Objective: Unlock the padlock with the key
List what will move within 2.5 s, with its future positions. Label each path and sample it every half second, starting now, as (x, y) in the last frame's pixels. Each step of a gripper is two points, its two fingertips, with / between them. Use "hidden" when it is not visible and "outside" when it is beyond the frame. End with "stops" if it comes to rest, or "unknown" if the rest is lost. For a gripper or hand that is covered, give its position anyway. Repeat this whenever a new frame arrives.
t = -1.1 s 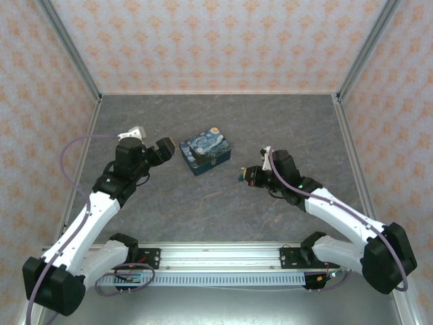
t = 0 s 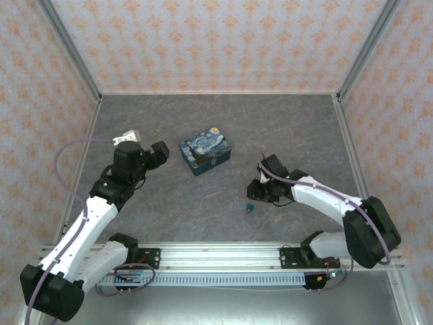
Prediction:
robot's left gripper: (141, 154)/(162, 145) (124, 146)/(147, 138) (121, 149)/(145, 144) (131, 149)/(154, 148) stops
robot's right gripper: (249, 195)/(256, 196) (270, 156)/(295, 157) (294, 159)/(318, 165) (288, 155)/(311, 158) (292, 147)/(314, 151) (292, 147)/(314, 152)

